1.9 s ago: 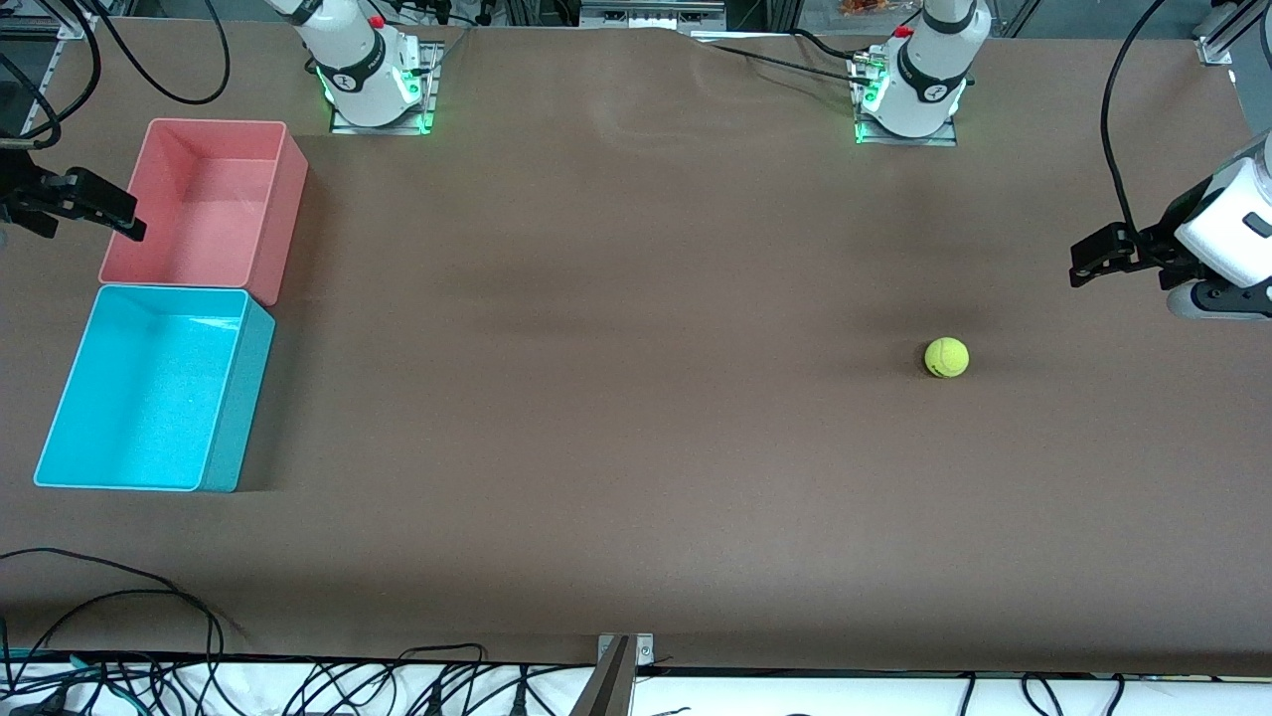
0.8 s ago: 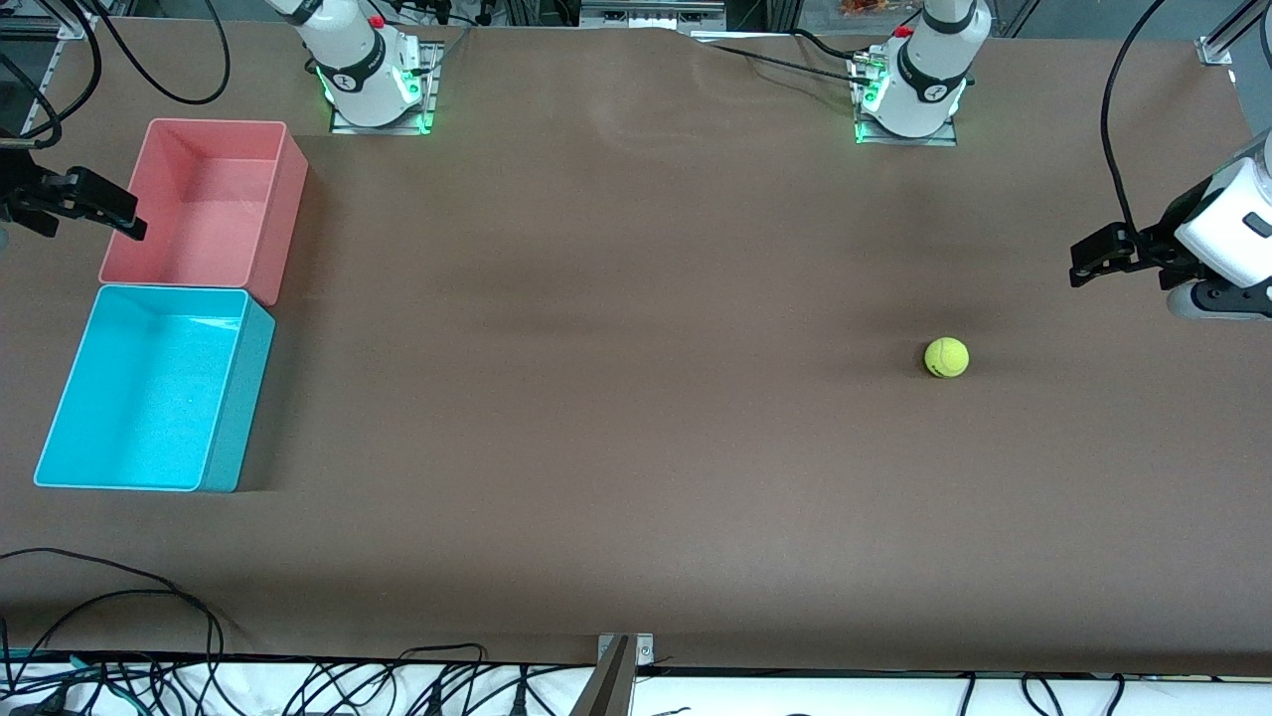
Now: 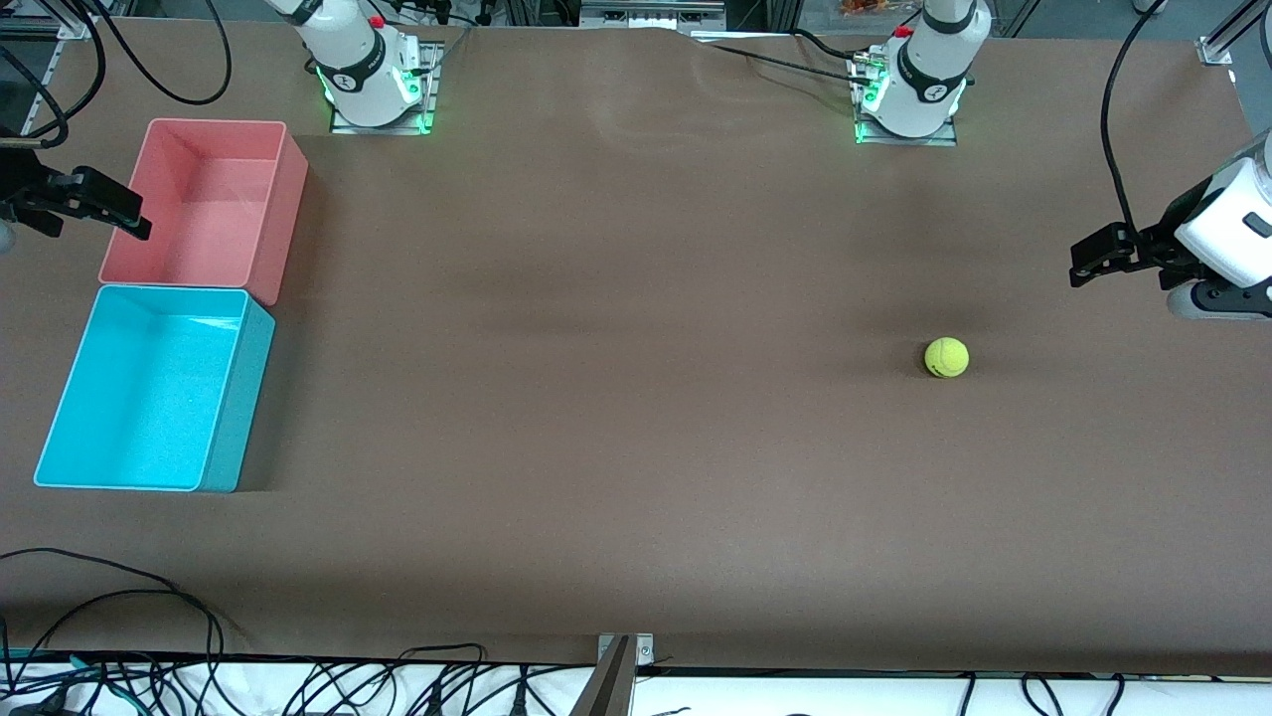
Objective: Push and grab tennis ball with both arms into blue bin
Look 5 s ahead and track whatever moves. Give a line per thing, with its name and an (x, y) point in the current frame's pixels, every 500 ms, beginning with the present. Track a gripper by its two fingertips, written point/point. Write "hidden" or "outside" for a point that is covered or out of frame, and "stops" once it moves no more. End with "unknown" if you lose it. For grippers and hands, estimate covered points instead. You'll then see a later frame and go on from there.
robot's left gripper: (1076, 278)/(1158, 280) (1076, 278)/(1158, 280) (1076, 278)/(1158, 280) (1076, 278)/(1158, 280) (1076, 278)/(1158, 280) (1076, 278)/(1158, 280) (1076, 278)/(1158, 280) (1076, 278)/(1158, 280) (1074, 280)/(1155, 283) (1083, 288)/(1125, 287) (1093, 296)/(1094, 296)

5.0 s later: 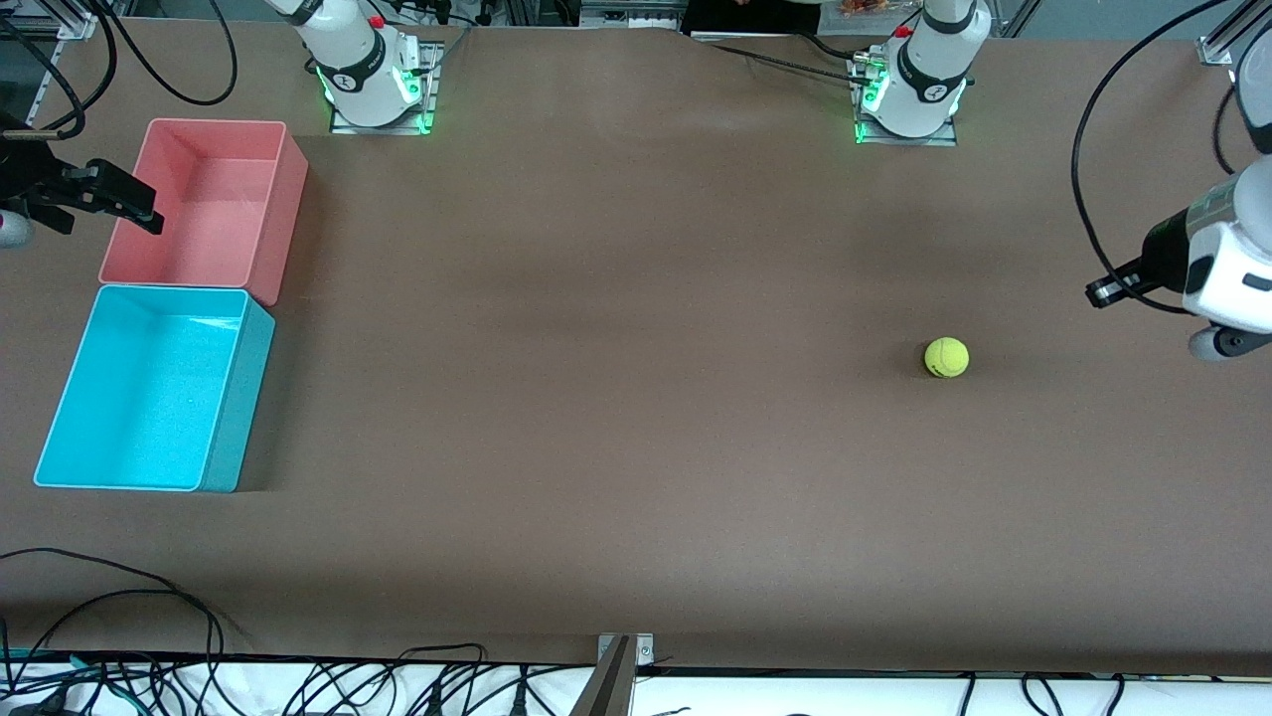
yellow tennis ball: (946, 358) (946, 358) (946, 358) (946, 358) (946, 358) (946, 358) (938, 358) (930, 358) (814, 367) (684, 379) (575, 391)
robot's left gripper: (1093, 296)/(1093, 296) (1090, 321)/(1091, 320) (1076, 346)/(1076, 345) (1021, 351)/(1021, 351) (990, 353)/(990, 353) (985, 356)/(985, 356) (1034, 350)/(1034, 350) (982, 356)/(982, 355) (918, 343)/(918, 343) (945, 360)/(945, 360) (993, 380)/(993, 379)

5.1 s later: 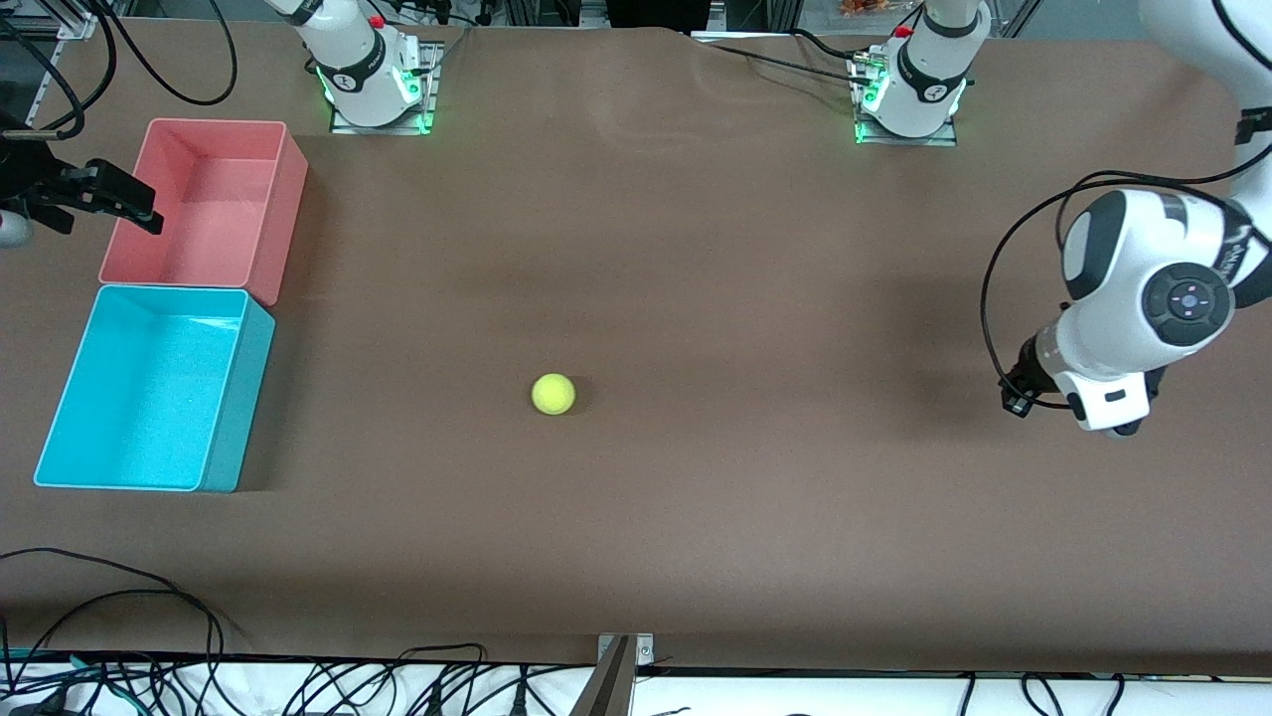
yellow tennis ball: (553, 394) (496, 400) (440, 406) (384, 412) (328, 418) (316, 416) stops
robot's left gripper: (1005, 383)/(1005, 382) (1039, 376)/(1039, 376) (1032, 382)/(1046, 370) (1020, 395)/(1068, 354) (1020, 393)/(1070, 353) (1020, 393)/(1070, 353) (1019, 390)/(1071, 351) (1019, 390)/(1071, 351) (1015, 380)/(1073, 348) (1015, 380)/(1073, 348) (1068, 352)/(1141, 330)
robot's right gripper: (73, 226)/(155, 226) (74, 226)/(156, 226) (81, 228)/(164, 227) (102, 273)/(182, 270) (181, 363)/(252, 359) (211, 396)/(274, 395) (251, 406)/(309, 405) (270, 412)/(325, 411) (284, 416)/(338, 415) stops

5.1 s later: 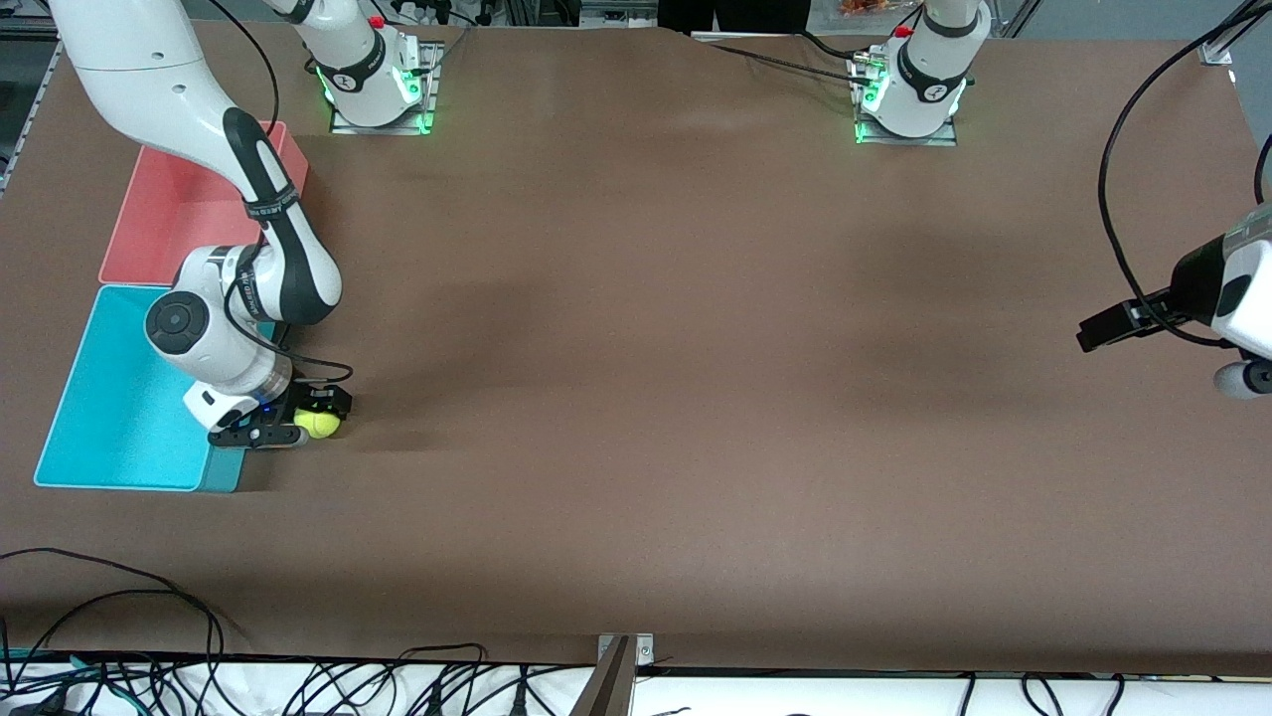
yellow tennis ball: (316, 416) (316, 416) (264, 391) (213, 366) (176, 348) (192, 349) (204, 347) stops
robot's left gripper: (1085, 340)/(1161, 319) (1068, 347)/(1141, 328) (1070, 343)/(1146, 333) (1075, 343)/(1152, 334) (1095, 334)/(1175, 324) (1113, 297)/(1190, 283) (1077, 259)/(1155, 249) (1075, 268)/(1153, 259) (1065, 275)/(1142, 267) (1047, 275)/(1125, 268) (1033, 270)/(1111, 264)
robot's right gripper: (291, 416)/(342, 415) (300, 416)/(336, 418) (277, 407)/(314, 409) (199, 369)/(239, 371) (155, 343)/(195, 346) (194, 341)/(231, 344) (184, 340)/(232, 345) (165, 341)/(220, 345) (109, 327)/(170, 333) (98, 313)/(165, 326) (82, 286)/(156, 293)

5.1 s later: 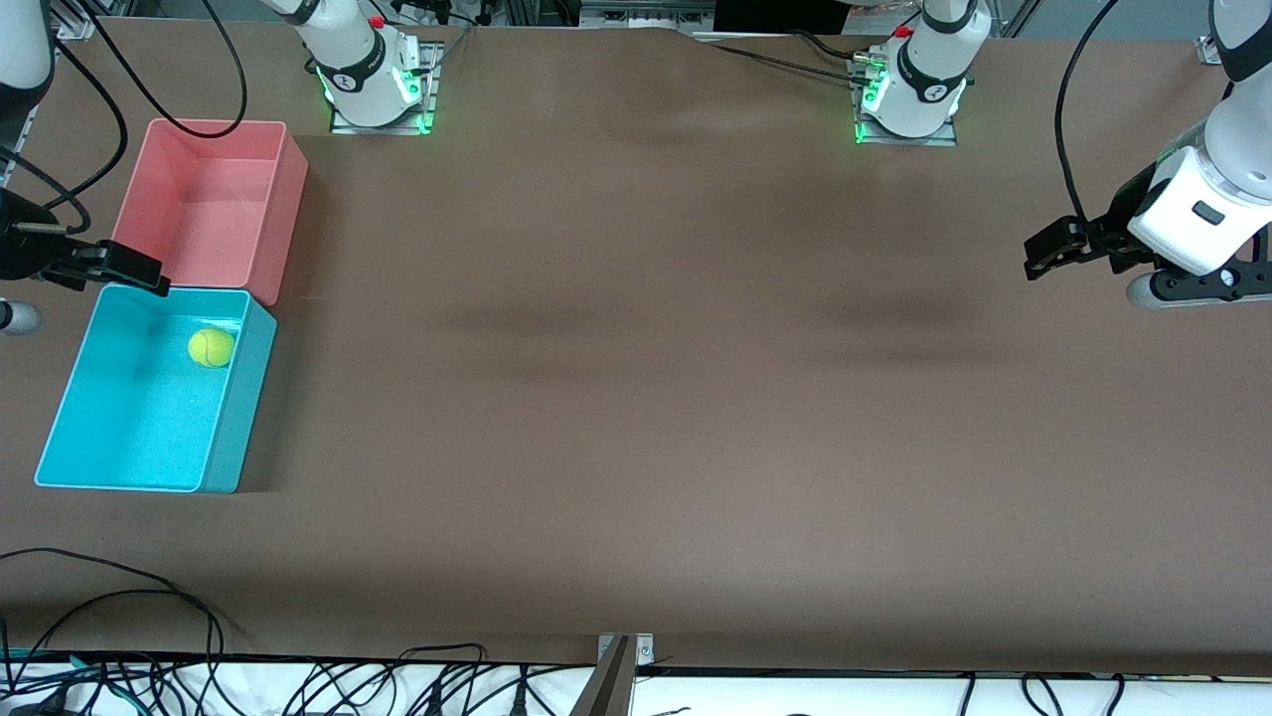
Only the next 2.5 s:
robot's right gripper: (87, 282)/(163, 287) (107, 258)/(185, 258) (99, 237)/(176, 243) stops

